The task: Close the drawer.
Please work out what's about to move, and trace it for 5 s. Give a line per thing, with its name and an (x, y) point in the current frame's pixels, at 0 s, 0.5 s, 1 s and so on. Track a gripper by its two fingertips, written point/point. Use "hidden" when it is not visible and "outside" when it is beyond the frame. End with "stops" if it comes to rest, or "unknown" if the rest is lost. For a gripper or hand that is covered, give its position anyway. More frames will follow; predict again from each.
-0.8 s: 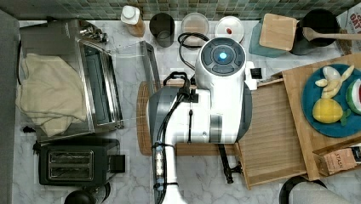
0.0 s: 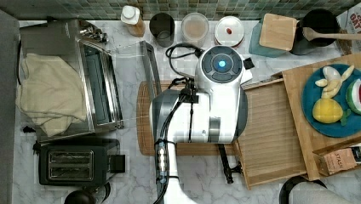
wooden drawer with black handle: (264, 134) (264, 134) (264, 134) (264, 134) (264, 134) (264, 134) (276, 131) (291, 127) (305, 124) (315, 121) (322, 119)
gripper: (211, 96)/(206, 94) (202, 111)/(196, 111) (195, 128)/(190, 129) (197, 129)/(192, 131) (197, 142)/(193, 144) (209, 144)/(205, 145) (229, 140)/(225, 141) (242, 140)/(239, 142) (256, 136)/(252, 137) (267, 134)/(263, 135) (275, 135)/(271, 136)

